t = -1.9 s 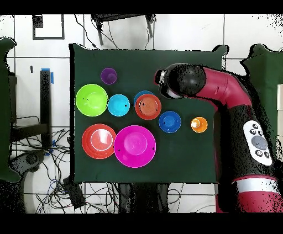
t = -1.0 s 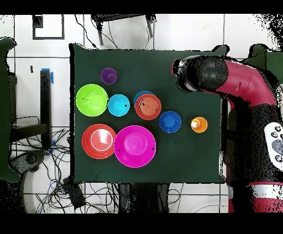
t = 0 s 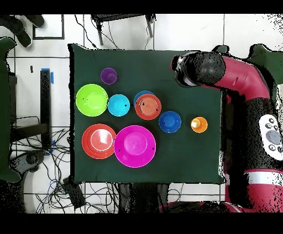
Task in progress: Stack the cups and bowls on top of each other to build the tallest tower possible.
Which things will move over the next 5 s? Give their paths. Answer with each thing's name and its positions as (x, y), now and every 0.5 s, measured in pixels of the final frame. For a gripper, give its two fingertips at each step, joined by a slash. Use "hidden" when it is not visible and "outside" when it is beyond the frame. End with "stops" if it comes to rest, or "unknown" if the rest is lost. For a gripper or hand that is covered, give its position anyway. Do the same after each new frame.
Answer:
gripper: (182, 64)/(191, 68) (170, 63)/(179, 66) (162, 60)/(171, 62) (164, 55)/(174, 58) (164, 55)/(174, 58) (157, 57)/(167, 59) (149, 58)/(159, 60) (144, 59)/(154, 61) (139, 60)/(149, 62) (133, 55)/(144, 56) (128, 45)/(138, 47)

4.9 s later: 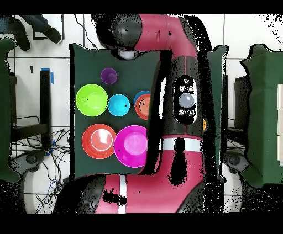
gripper: (126, 45)/(136, 47) (118, 42)/(129, 44) (114, 39)/(124, 42) (116, 42)/(126, 46) (124, 50)/(133, 54) (126, 54)/(135, 57) (122, 55)/(132, 57) (122, 55)/(132, 58) (123, 54)/(133, 57) (125, 53)/(134, 56) (127, 58)/(136, 61)

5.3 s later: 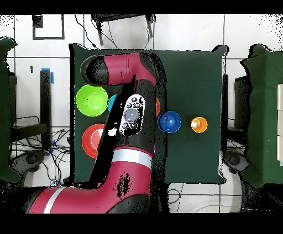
gripper: (126, 61)/(135, 63) (125, 65)/(134, 67) (126, 67)/(134, 69) (121, 65)/(129, 67) (112, 58)/(120, 61) (110, 59)/(119, 62) (107, 63)/(115, 67) (109, 69)/(117, 72) (110, 73)/(118, 76) (113, 69)/(121, 72) (115, 69)/(123, 72)

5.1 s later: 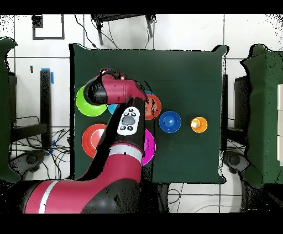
purple cup: (109, 76) (109, 76) (110, 77) (110, 78) (108, 78) (106, 77) (100, 74) (99, 67) (103, 60) (111, 60) (116, 63)
gripper: (115, 70)/(123, 73) (116, 74)/(124, 76) (114, 79)/(122, 82) (117, 80)/(118, 81) (117, 78)/(117, 78) (116, 77)/(116, 77) (110, 75)/(110, 75) (110, 67)/(110, 67) (116, 59)/(116, 59) (127, 62)/(127, 62) (129, 65)/(129, 65)

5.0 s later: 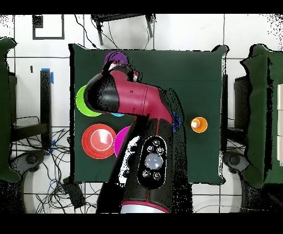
purple cup: (116, 63) (113, 62) (112, 62) (119, 67) (126, 72) (128, 75) (129, 75) (132, 77) (136, 81) (136, 82) (135, 82)
gripper: (129, 65)/(129, 65) (126, 64)/(126, 64) (126, 64)/(126, 64) (132, 69)/(132, 69) (139, 75)/(139, 75) (140, 77)/(140, 77) (140, 77)/(140, 77) (145, 79)/(145, 79) (148, 83)/(148, 83) (148, 85)/(148, 85) (146, 84)/(146, 84)

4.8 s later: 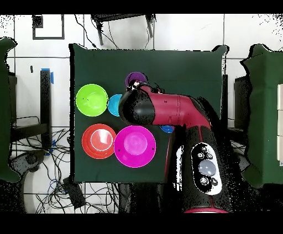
purple cup: (136, 83) (133, 81) (139, 82) (140, 84) (140, 87) (141, 89) (139, 90) (139, 91) (143, 94) stops
gripper: (148, 85)/(148, 85) (144, 83)/(144, 83) (146, 83)/(146, 83) (151, 86)/(151, 86) (150, 88)/(150, 88) (151, 91)/(151, 91) (151, 91)/(151, 91) (148, 92)/(148, 92) (152, 96)/(152, 96) (153, 97)/(153, 97) (153, 97)/(153, 97)

